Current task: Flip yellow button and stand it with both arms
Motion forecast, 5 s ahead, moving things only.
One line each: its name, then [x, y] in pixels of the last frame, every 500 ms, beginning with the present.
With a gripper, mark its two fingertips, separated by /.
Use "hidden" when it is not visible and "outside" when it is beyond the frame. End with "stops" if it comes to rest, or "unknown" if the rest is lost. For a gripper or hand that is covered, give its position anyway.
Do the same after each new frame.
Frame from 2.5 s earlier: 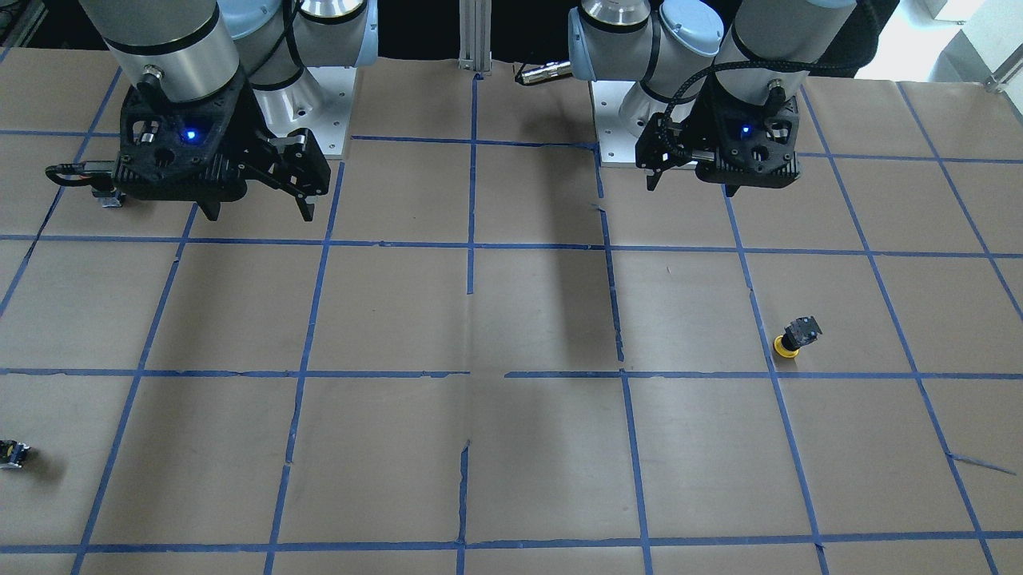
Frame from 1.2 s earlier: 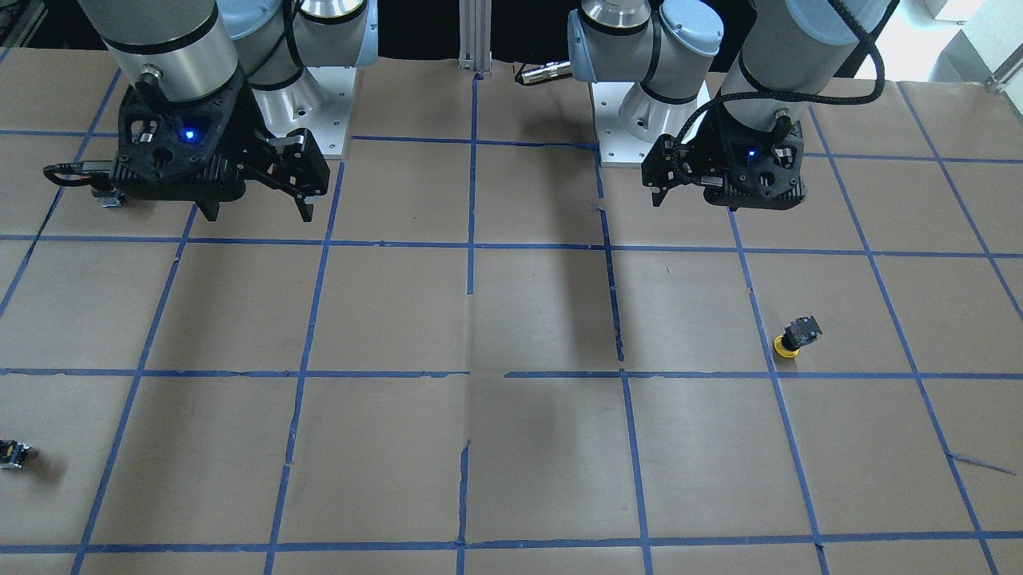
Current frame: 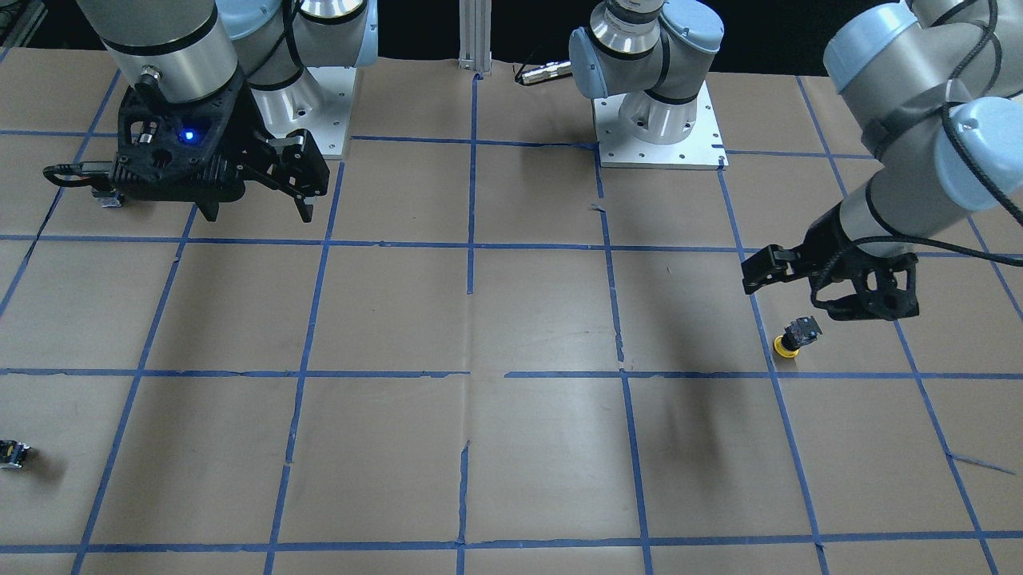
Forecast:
yellow push button: [798, 337] [798, 337] [798, 337] [800, 337] [802, 337] [744, 317] [676, 292] [607, 268] [536, 261] [470, 258] [438, 250]
robot's left gripper: [806, 284]/[746, 287] [854, 316]/[799, 320] [839, 325]/[788, 331] [830, 326]/[784, 332] [820, 324]/[798, 326] [825, 319]/[806, 322] [784, 274]/[768, 277] [647, 251]/[638, 254] [542, 240]/[539, 244] [492, 241]/[494, 246] [450, 231]/[456, 237]
robot's right gripper: [305, 215]/[219, 214] [305, 215]/[219, 214] [305, 215]/[219, 214] [305, 215]/[219, 214] [305, 215]/[219, 214] [306, 215]/[219, 214] [305, 215]/[219, 214] [290, 216]/[204, 214] [245, 199]/[173, 193] [247, 191]/[189, 188] [313, 196]/[276, 197]

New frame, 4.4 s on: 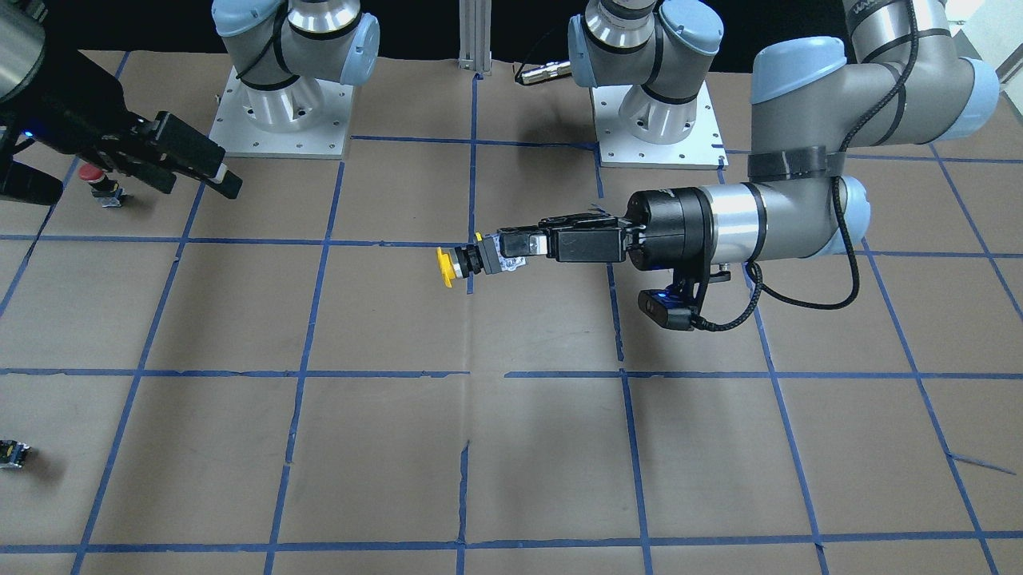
yellow push button: [475, 259] [442, 251] [417, 243] [406, 233] [396, 225] [396, 222] [384, 223] [371, 224] [339, 228] [246, 239] [165, 252]
robot's left gripper: [498, 242]/[500, 247] [453, 232]/[459, 239] [436, 226]/[442, 233] [416, 215]/[420, 222] [414, 211]/[419, 218] [419, 207]/[424, 214] [419, 203]/[425, 209] [432, 189]/[445, 204] [529, 241]/[523, 258] [649, 304]/[621, 328] [732, 278]/[674, 296]
robot's right gripper: [236, 191]/[177, 187] [309, 192]/[269, 194] [345, 217]/[322, 217] [403, 223]/[379, 224] [406, 227]/[384, 227] [397, 229]/[386, 229] [396, 228]/[385, 227] [394, 227]/[382, 227] [333, 233]/[316, 231] [242, 240]/[217, 234] [169, 258]/[137, 257]

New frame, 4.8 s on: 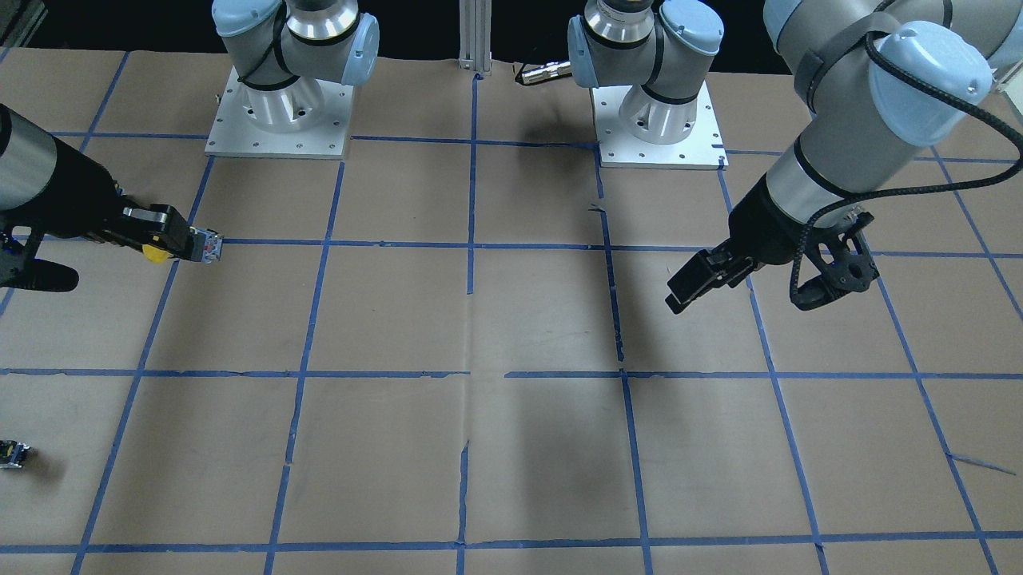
yellow push button: [182, 246] [128, 266] [73, 287] [50, 296] [56, 294] [62, 292] stops
robot's left gripper: [719, 286]/[669, 309] [743, 271]/[673, 275] [756, 268]/[682, 269] [742, 267]/[665, 264] [740, 256]/[664, 252] stops
robot's right gripper: [191, 251]/[160, 248] [124, 280]/[91, 284] [74, 298]/[41, 304] [56, 300]/[25, 305] [60, 291]/[30, 296] [67, 289]/[31, 294] [78, 283]/[15, 291] [74, 273]/[1, 283] [105, 243]/[28, 252] [215, 185]/[133, 187] [283, 162]/[201, 158]

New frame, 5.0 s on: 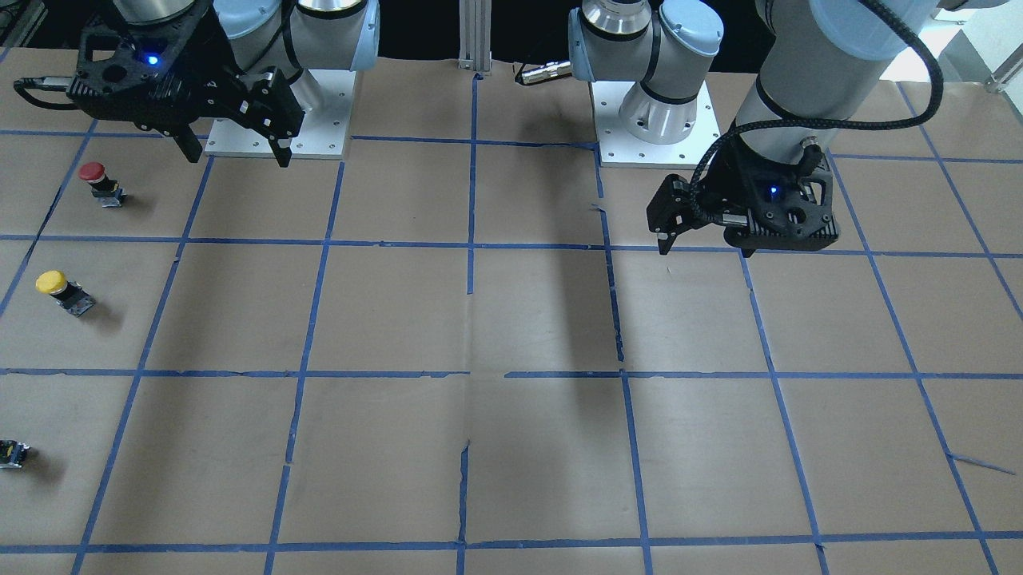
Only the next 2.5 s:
robot's left gripper: [740, 252]/[665, 250] [740, 217]/[666, 215] [745, 210]/[672, 209] stops
robot's right gripper: [282, 163]/[200, 159] [305, 161]/[223, 153] [301, 171]/[219, 161] stops

